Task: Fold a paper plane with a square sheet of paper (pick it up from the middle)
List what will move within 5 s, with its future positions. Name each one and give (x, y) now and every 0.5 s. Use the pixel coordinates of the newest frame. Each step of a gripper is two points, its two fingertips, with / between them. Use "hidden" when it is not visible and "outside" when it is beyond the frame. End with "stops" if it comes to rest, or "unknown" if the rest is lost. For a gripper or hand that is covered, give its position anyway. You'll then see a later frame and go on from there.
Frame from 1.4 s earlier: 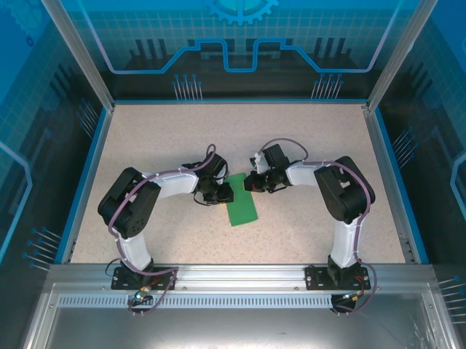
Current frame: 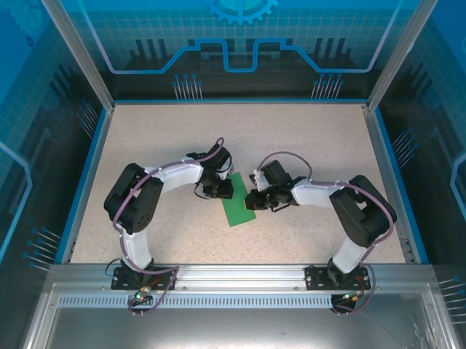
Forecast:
robot's left gripper: (225, 198)/(229, 198) (222, 195)/(232, 195) (211, 213)/(224, 209) (211, 217)/(224, 212) (214, 215)/(228, 209) (214, 215)/(229, 209) (212, 221)/(225, 215) (215, 220)/(226, 216) stops
robot's right gripper: (246, 205)/(246, 205) (254, 214)/(255, 214) (249, 220)/(251, 220) (249, 219)/(252, 219) (253, 210)/(257, 209) (248, 217)/(251, 217) (242, 220)/(246, 220) (247, 217)/(251, 217) stops

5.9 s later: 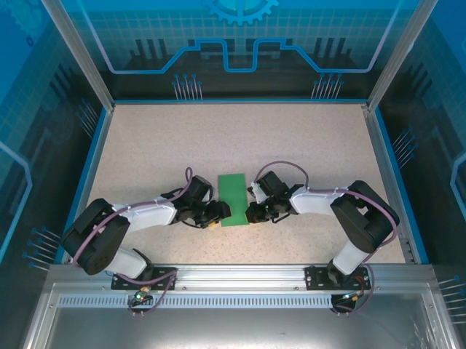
robot's left gripper: (218, 221)/(229, 216) (223, 216)/(232, 211) (223, 215)/(232, 211) (224, 213)/(233, 209) (222, 214)/(231, 210) (223, 213)/(230, 211) (226, 219)/(232, 217) (225, 223)/(230, 222) (225, 223)/(226, 223) (230, 218)/(231, 218) (235, 214)/(236, 214)

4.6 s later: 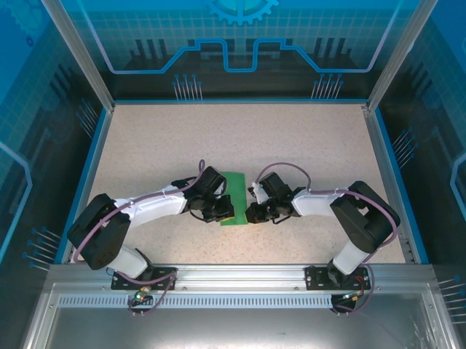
robot's left gripper: (231, 217)/(232, 217) (235, 213)/(236, 213) (237, 209)/(238, 209) (239, 206)/(240, 205) (241, 204)/(242, 203) stops

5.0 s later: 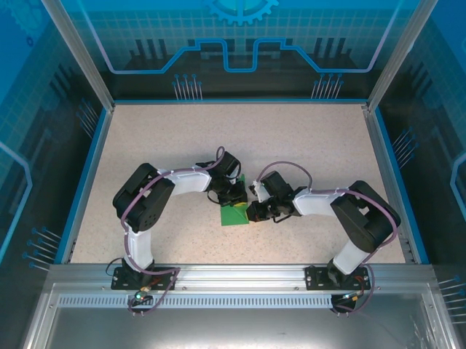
robot's left gripper: (244, 204)/(245, 203) (244, 202)/(246, 201) (236, 192)/(242, 190) (233, 202)/(238, 201) stops
robot's right gripper: (247, 216)/(248, 216) (248, 216)/(248, 216) (248, 217)/(248, 217) (248, 217)/(248, 217) (248, 217)/(248, 216) (251, 215)/(252, 214) (249, 208)/(250, 208) (245, 217)/(246, 217) (247, 219)/(247, 219) (244, 217)/(244, 217) (238, 216)/(239, 216)

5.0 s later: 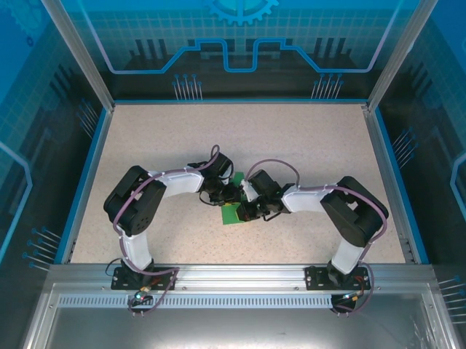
robot's left gripper: (233, 203)/(237, 202) (232, 203)/(237, 202) (231, 201)/(236, 200) (231, 200)/(235, 199) (231, 200)/(235, 199) (227, 197)/(231, 196) (215, 190)/(220, 189) (226, 188)/(231, 186) (239, 203)/(243, 201) (238, 204)/(243, 202) (230, 198)/(234, 196)

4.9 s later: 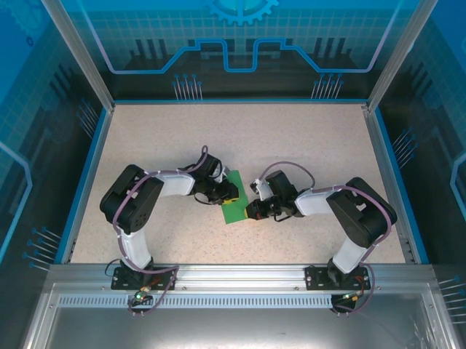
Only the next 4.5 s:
robot's left gripper: (233, 200)/(238, 198) (228, 197)/(232, 195) (227, 196)/(231, 194) (227, 196)/(231, 194) (227, 196)/(231, 194) (226, 196)/(231, 194) (225, 196)/(230, 194) (222, 188)/(229, 185) (217, 198)/(228, 195) (220, 203)/(231, 199)
robot's right gripper: (246, 214)/(246, 214) (247, 215)/(248, 215) (234, 203)/(235, 203) (233, 206)/(233, 205) (245, 212)/(245, 212) (253, 216)/(253, 216) (243, 205)/(243, 205) (241, 209)/(241, 209) (245, 213)/(246, 213) (247, 214)/(248, 214)

